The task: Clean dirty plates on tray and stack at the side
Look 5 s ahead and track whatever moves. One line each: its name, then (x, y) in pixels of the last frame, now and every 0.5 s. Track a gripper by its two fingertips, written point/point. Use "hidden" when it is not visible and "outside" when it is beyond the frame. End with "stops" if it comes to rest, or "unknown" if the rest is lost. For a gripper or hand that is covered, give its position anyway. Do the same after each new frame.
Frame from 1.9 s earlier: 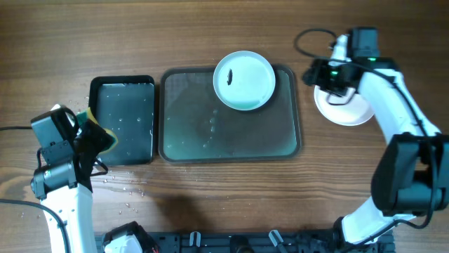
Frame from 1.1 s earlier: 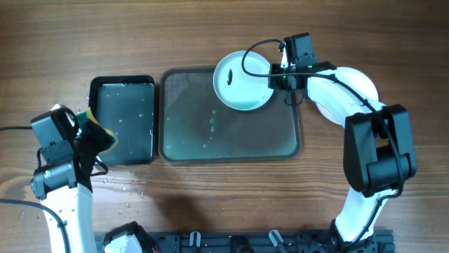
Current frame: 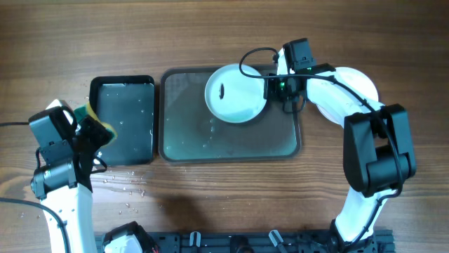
light blue plate: (236, 93) (218, 116) (213, 119) (213, 119) (213, 119) (213, 119) (212, 120) (210, 122) stops
green and yellow sponge: (95, 124) (110, 116) (125, 115) (125, 115) (125, 115) (125, 116) (126, 116) (126, 116) (126, 115) (133, 106) (140, 98)
robot's left gripper: (94, 126)/(94, 126) (114, 117)/(114, 117) (125, 116)/(125, 116) (125, 117)/(126, 117) (126, 117)/(126, 117) (126, 118)/(126, 118) (126, 118)/(126, 118) (126, 118)/(126, 118) (126, 118)/(126, 118) (126, 118)/(126, 118) (124, 106)/(124, 106)
robot's right gripper: (265, 94)/(265, 94) (240, 116)/(244, 116) (276, 86)/(291, 86) (282, 75)/(297, 75) (293, 91)/(305, 89) (294, 92)/(295, 92) (293, 92)/(293, 92) (291, 95)/(292, 95) (284, 98)/(291, 97) (252, 94)/(278, 96) (237, 114)/(246, 113)

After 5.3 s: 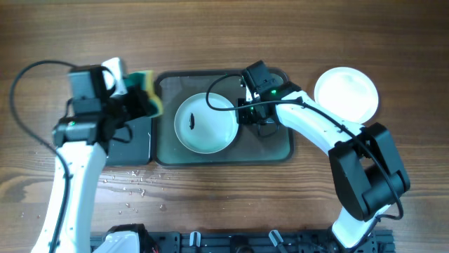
green and yellow sponge: (144, 93) (170, 100) (180, 104) (183, 112) (182, 112) (185, 115) (188, 119) (193, 121) (201, 116) (202, 111) (194, 111)
robot's left gripper: (145, 95)/(145, 95) (181, 103)/(181, 103) (182, 105)/(182, 105) (185, 114)/(185, 114) (184, 114)/(184, 114) (189, 116)/(189, 116) (189, 118)/(189, 118) (193, 124)/(193, 124) (205, 117)/(205, 117) (207, 101)/(207, 101) (196, 115)/(196, 114)
robot's right gripper: (238, 117)/(246, 117) (237, 120)/(241, 120) (235, 121)/(235, 121) (233, 122)/(236, 122) (234, 121)/(234, 121) (234, 121)/(234, 121) (234, 121)/(234, 121) (234, 121)/(234, 121) (239, 119)/(239, 119) (236, 120)/(236, 120) (236, 120)/(236, 120)

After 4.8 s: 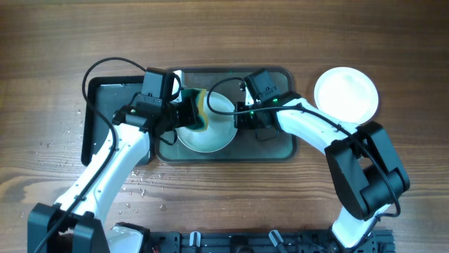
green and yellow sponge: (195, 109) (192, 115) (194, 124) (203, 120) (223, 105) (199, 119) (196, 110) (201, 119) (198, 120) (195, 121) (192, 120)
robot's left gripper: (196, 111)/(196, 111) (194, 116)/(194, 116) (194, 126)/(194, 126) (210, 122)/(210, 122) (224, 108)/(224, 108) (200, 122)/(200, 122) (196, 114)/(197, 114) (199, 124)/(199, 124) (195, 125)/(195, 125) stops

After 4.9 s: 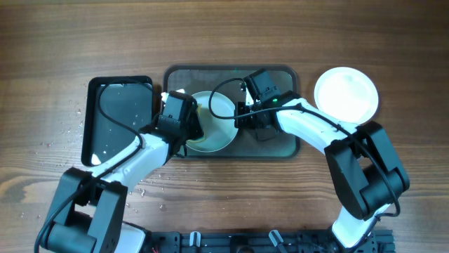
light blue plate: (207, 122) (207, 120) (207, 120) (207, 121) (206, 122) (205, 117) (198, 93) (174, 76) (131, 62) (88, 47) (144, 44)
green and yellow sponge: (192, 122) (190, 112) (177, 103) (161, 94) (145, 84) (86, 118) (98, 119) (83, 118) (81, 120) (80, 122) (88, 116)
robot's left gripper: (193, 123)/(193, 123) (191, 112)/(191, 112) (191, 106)/(191, 106) (189, 82)/(189, 82) (148, 89)/(148, 89) (92, 124)/(92, 124) (98, 123)/(98, 123) (83, 118)/(83, 118) stops
robot's right gripper: (237, 120)/(237, 120) (237, 120)/(237, 120) (236, 119)/(236, 119) (236, 119)/(236, 119) (230, 119)/(242, 119) (235, 119)/(235, 119) (230, 80)/(230, 80) (206, 68)/(206, 68) (144, 57)/(144, 57) (122, 28)/(122, 27) (112, 31)/(113, 31)

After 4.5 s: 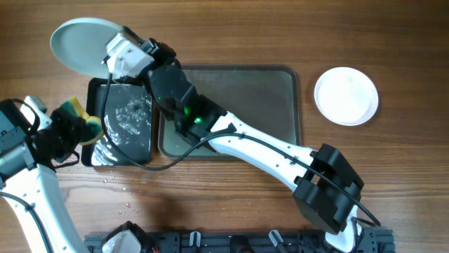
light blue plate: (88, 47) (144, 44) (200, 41) (268, 44) (342, 76) (346, 96) stops
green and yellow sponge: (80, 122) (88, 116) (96, 110) (103, 104) (109, 103) (110, 104) stops
robot's left gripper: (83, 122)/(83, 121) (83, 122)/(83, 122) (83, 121)/(83, 121) (105, 106)/(106, 106) (111, 104)/(111, 104) stops
robot's right gripper: (122, 28)/(122, 27) (112, 31)/(113, 31) (154, 44)/(155, 44) (311, 42)/(311, 42) (381, 90)/(382, 90) (349, 82)/(364, 93) (244, 84)/(265, 81) (295, 80)/(312, 79) (290, 92)/(298, 91) (289, 93)/(291, 93) (286, 88)/(289, 87)

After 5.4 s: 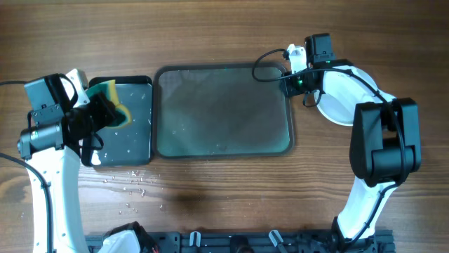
green and yellow sponge: (110, 104) (119, 114) (119, 129) (116, 137) stops
robot's left gripper: (112, 106)/(112, 106) (115, 111)/(115, 111) (117, 121)/(129, 115) (109, 126)/(137, 112) stops
robot's right gripper: (280, 86)/(289, 84) (283, 65)/(298, 62) (280, 68)/(301, 63) (276, 69)/(305, 63) (276, 69)/(305, 63) (279, 60)/(310, 52) (312, 43)/(358, 25) (337, 84)/(395, 61) (321, 127)/(370, 112) (306, 137)/(345, 124) (306, 137)/(344, 124)

